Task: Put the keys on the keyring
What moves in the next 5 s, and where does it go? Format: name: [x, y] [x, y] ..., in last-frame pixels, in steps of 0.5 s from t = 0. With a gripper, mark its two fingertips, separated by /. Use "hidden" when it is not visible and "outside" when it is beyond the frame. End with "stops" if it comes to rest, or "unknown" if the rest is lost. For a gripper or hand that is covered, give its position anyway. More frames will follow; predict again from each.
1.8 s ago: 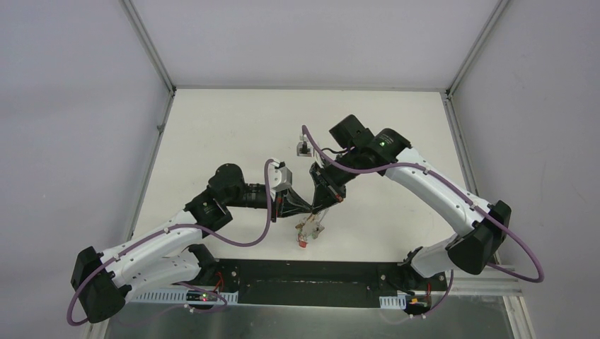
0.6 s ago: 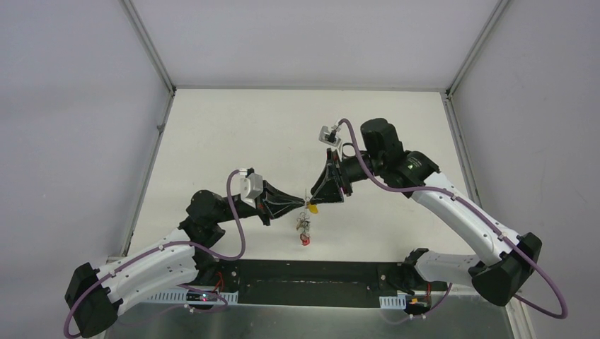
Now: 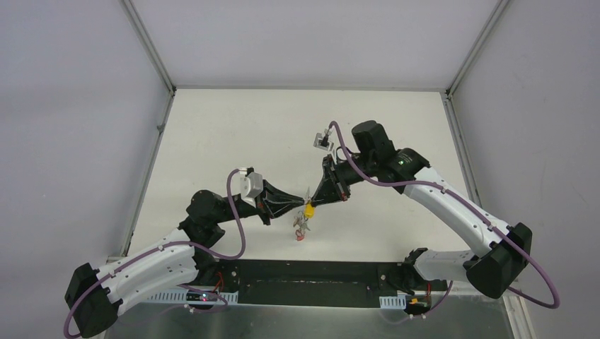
large metal keyring with tagged keys: [304, 213] [303, 213] [304, 214] [301, 213] [301, 215] [302, 218] [305, 222] [309, 225] stops
key with yellow tag: [309, 210] [311, 211] [307, 208] [308, 207] [307, 210] [306, 214] [309, 217] [313, 220] [316, 222] [317, 222] [312, 218]
robot's left gripper: [303, 199]/[303, 200] [302, 199]/[302, 200] [302, 199]/[302, 200] [303, 199]/[303, 200] [303, 199]/[303, 200] [303, 200]/[303, 201] [302, 194]/[304, 204] [309, 204]/[310, 213] [312, 211]/[312, 214] [314, 213]/[314, 214] [309, 211]/[309, 212]
robot's right gripper: [311, 203]/[311, 203] [314, 206]/[314, 206] [314, 210]/[316, 198] [309, 196]/[308, 189] [305, 204]/[305, 200] [305, 204]/[305, 204] [310, 206]/[310, 206] [314, 212]/[314, 212] [313, 214]/[313, 214] [313, 214]/[313, 213] [310, 211]/[313, 199]

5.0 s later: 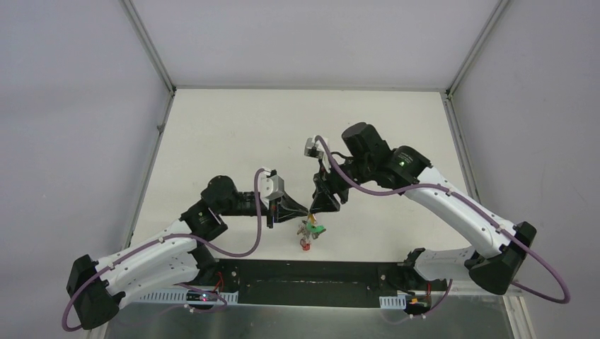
large metal keyring with tagged keys: [308, 226] [306, 219] [305, 214] [305, 214] [305, 213] [305, 214] [307, 214] [303, 212] [303, 212] [306, 216] [310, 218]
robot's left gripper: [309, 211]/[309, 212] [304, 207]/[304, 208] [304, 202]/[304, 203] [304, 201]/[304, 202] [303, 201]/[303, 202] [304, 201]/[304, 202] [304, 200]/[304, 201] [304, 200]/[304, 201] [304, 200]/[304, 201] [302, 199]/[303, 204] [303, 194]/[305, 206]

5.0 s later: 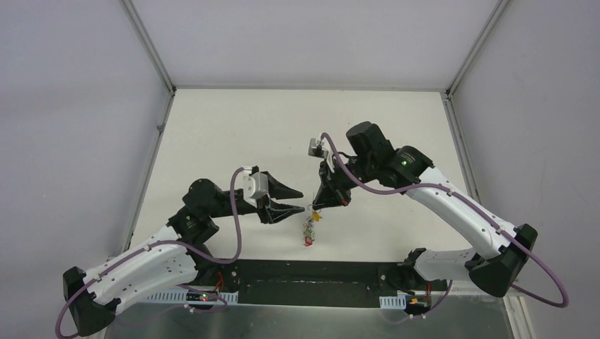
large metal keyring with tagged keys: [310, 218] [313, 225] [315, 225] [317, 223] [310, 220] [303, 210] stops
key with yellow tag: [316, 215] [319, 219] [320, 221] [320, 220] [312, 214] [305, 205] stops
robot's left gripper: [303, 194]/[305, 207] [313, 208]/[314, 214] [316, 208]/[316, 212] [318, 209]/[318, 210] [310, 205]/[310, 206] [300, 197]/[300, 197] [298, 194]/[298, 195] stops
robot's right gripper: [313, 207]/[313, 206] [317, 211]/[317, 211] [317, 211]/[317, 211] [317, 210]/[318, 210] [313, 208]/[316, 193] [311, 194]/[316, 181] [308, 194]/[309, 186] [305, 197]/[305, 195] [305, 197]/[305, 197] [305, 199]/[305, 199] [311, 204]/[313, 191]

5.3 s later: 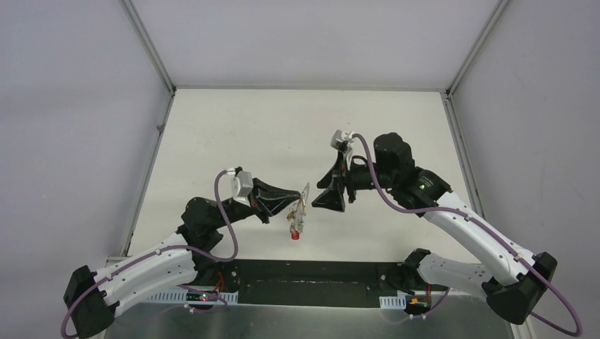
key with yellow tag: [301, 204] [308, 207] [300, 211] [283, 216] hidden [262, 210] stops
robot's left gripper: [299, 192]/[299, 193] [309, 193]/[309, 193] [308, 190]/[308, 191] [279, 189]/[293, 199] [262, 187]/[286, 199] [225, 178]/[251, 179] [212, 176]/[241, 180] [218, 174]/[244, 180] [216, 161]/[242, 165] [211, 159]/[237, 161] [211, 159]/[237, 161]
robot's right gripper: [312, 203]/[317, 186] [315, 202]/[325, 183] [315, 202]/[325, 182] [314, 199]/[325, 180] [321, 185]/[334, 172] [361, 164]/[379, 168] [382, 164]/[405, 168] [386, 179]/[411, 183] [391, 168]/[417, 172] [389, 167]/[414, 171] [389, 159]/[414, 162]

